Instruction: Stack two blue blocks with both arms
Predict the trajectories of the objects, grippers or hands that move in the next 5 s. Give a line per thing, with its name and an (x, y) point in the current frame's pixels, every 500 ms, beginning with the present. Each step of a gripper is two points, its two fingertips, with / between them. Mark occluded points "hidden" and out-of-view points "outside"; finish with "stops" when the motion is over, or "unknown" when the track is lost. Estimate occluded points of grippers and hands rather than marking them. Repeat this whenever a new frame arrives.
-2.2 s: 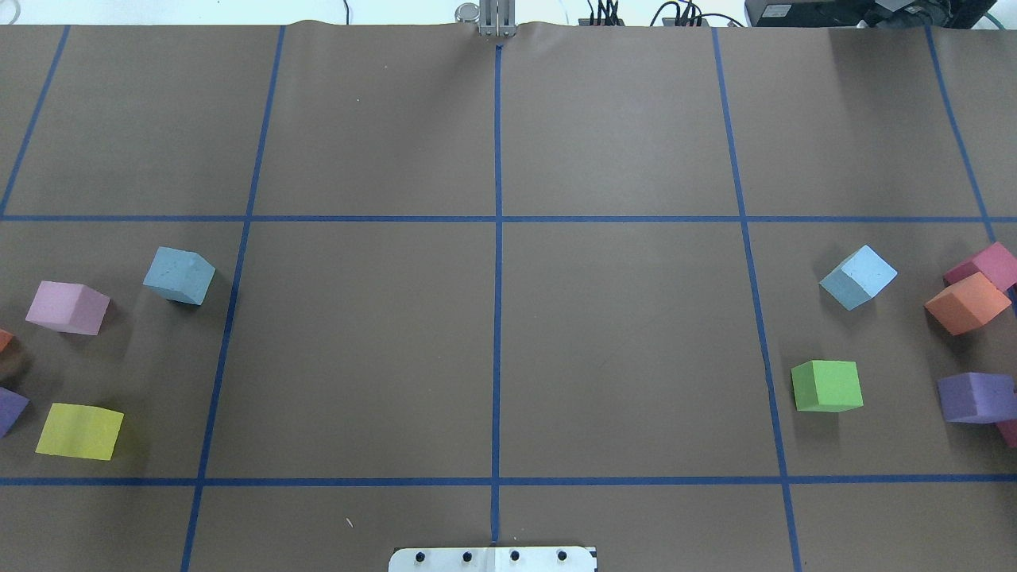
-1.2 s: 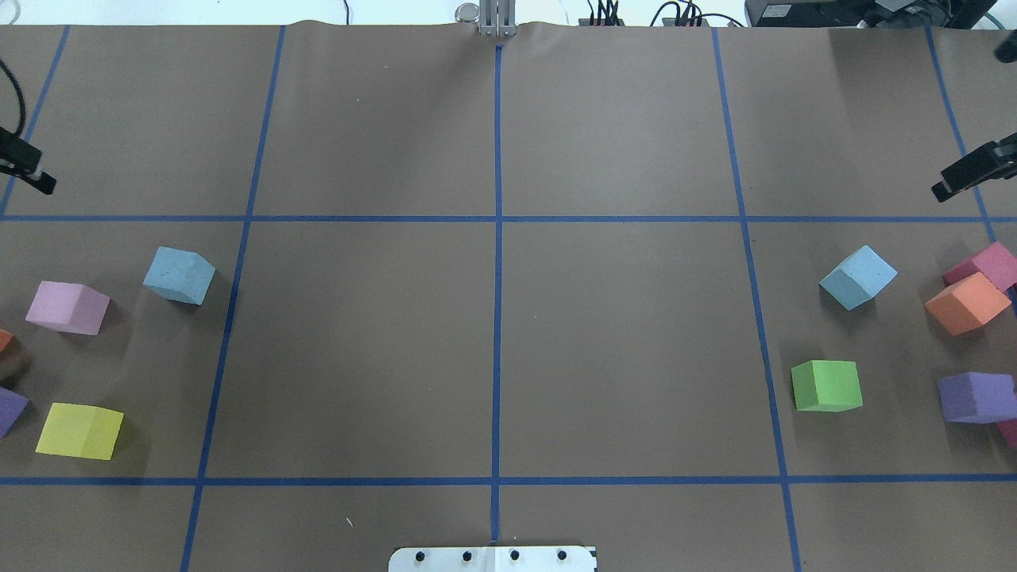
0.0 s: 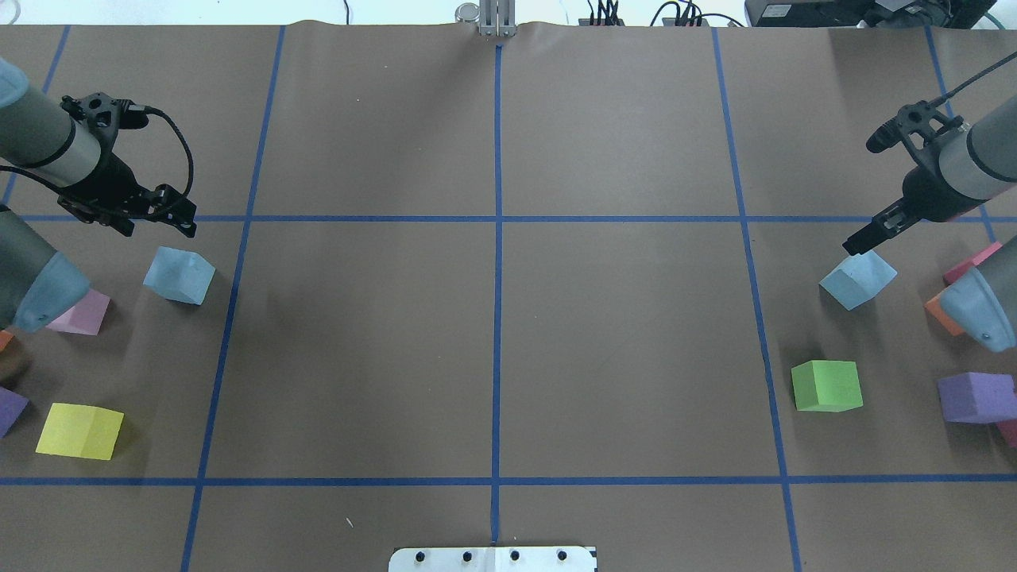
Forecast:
light blue block: (180, 275) (180, 275) (180, 275) (180, 275) (180, 275) (180, 275) (180, 275) (182, 271) (188, 264) (221, 235) (273, 220)
light blue block: (858, 276) (858, 276) (857, 277) (854, 279) (847, 278) (812, 251) (743, 231) (656, 240) (569, 253) (520, 261) (496, 269)
robot's left gripper: (133, 232)/(191, 233) (135, 232)/(192, 234) (135, 232)/(193, 234) (143, 239)/(200, 242) (148, 244)/(205, 248) (153, 248)/(209, 255) (148, 264)/(203, 271) (165, 276)/(204, 282) (173, 268)/(205, 272) (216, 228)/(254, 224) (255, 221)/(294, 212)
robot's right gripper: (850, 248)/(893, 219) (843, 272)/(883, 242) (844, 287)/(883, 256) (844, 296)/(879, 268) (840, 297)/(867, 275) (808, 271)/(834, 250) (734, 235)/(767, 219) (633, 247)/(670, 238) (551, 259)/(588, 254) (495, 268)/(530, 266) (482, 274)/(518, 274)

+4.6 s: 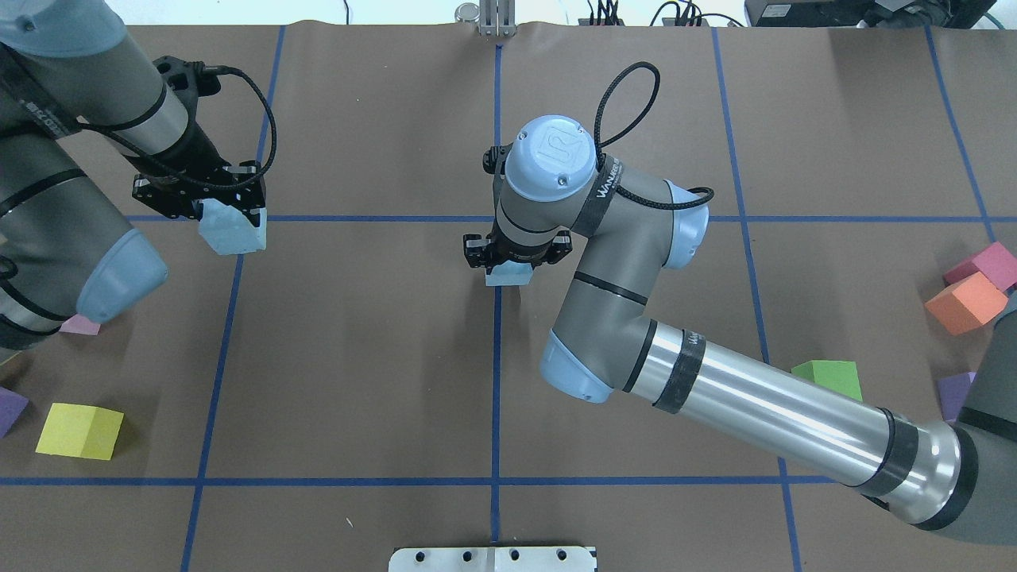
light blue block: (232, 226) (286, 218) (330, 215) (397, 220) (445, 234) (471, 259) (479, 264) (485, 261) stops
light blue block: (508, 262) (493, 271) stops
robot's left gripper: (224, 223)/(263, 218) (266, 222)/(304, 211) (310, 219)/(348, 208) (399, 219)/(434, 210) (437, 242)/(471, 235) (454, 264)/(488, 256) (461, 265)/(495, 257) (459, 256)/(507, 245) (446, 242)/(508, 227) (264, 171)/(331, 165) outside/(43, 149)
robot's right gripper: (489, 269)/(525, 267) (477, 277)/(512, 277) (465, 257)/(524, 257) (541, 195)/(599, 191) (587, 186)/(643, 177) (594, 188)/(650, 179) (596, 188)/(652, 179) (598, 190)/(654, 180) (616, 170)/(673, 162) (793, 121)/(851, 107) (960, 134)/outside

